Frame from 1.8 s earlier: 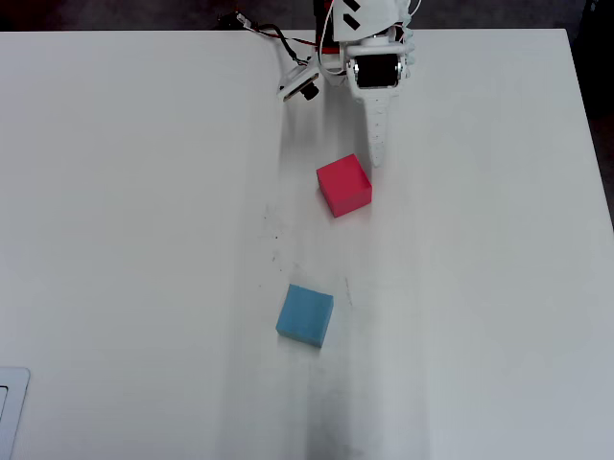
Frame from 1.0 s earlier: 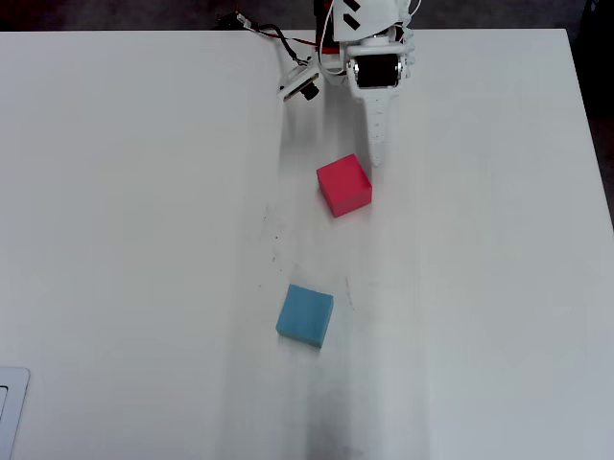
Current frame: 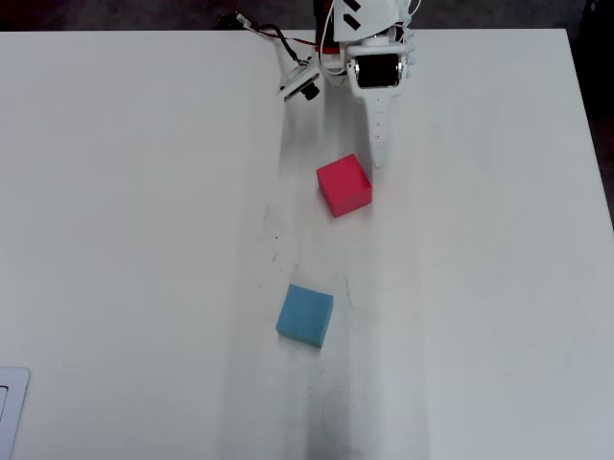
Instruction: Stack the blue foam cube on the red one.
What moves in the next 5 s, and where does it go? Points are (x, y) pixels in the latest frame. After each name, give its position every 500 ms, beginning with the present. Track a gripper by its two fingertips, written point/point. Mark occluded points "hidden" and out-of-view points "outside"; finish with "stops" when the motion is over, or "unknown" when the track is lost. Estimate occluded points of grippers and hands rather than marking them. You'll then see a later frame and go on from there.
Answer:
blue foam cube: (305, 315) (305, 315) (305, 315) (305, 315) (305, 315) (305, 315) (306, 314) (305, 301) (321, 218) (342, 168) (345, 157)
white robot gripper: (378, 167)/(377, 162) (353, 177)/(353, 172) (328, 188)/(329, 182) (317, 242)/(323, 218) (306, 296)/(316, 255) (296, 351)/(310, 291) (300, 345)/(311, 293) (299, 330)/(310, 281) (318, 242)/(325, 199) (342, 190)/(345, 152) (344, 178)/(348, 142)

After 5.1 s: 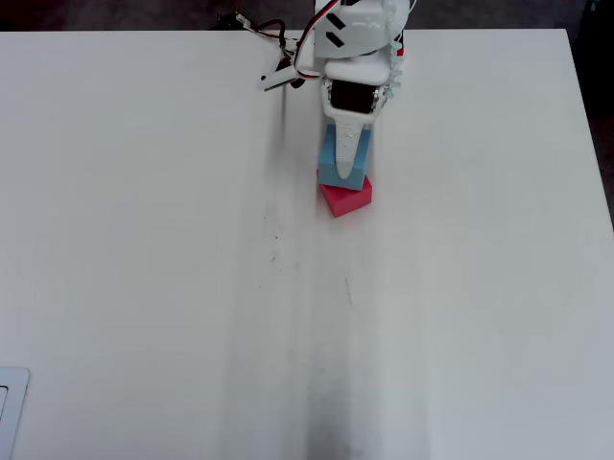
blue foam cube: (344, 156) (337, 159) (330, 164) (325, 168) stops
white robot gripper: (343, 177)/(347, 142) (334, 181)/(340, 146) (328, 182)/(335, 148) (334, 180)/(341, 150) (360, 171)/(362, 152) (386, 162)/(383, 153) (385, 165)/(383, 160) (380, 165)/(379, 160) (373, 170)/(372, 164) (365, 174)/(365, 169) (360, 178)/(360, 172)

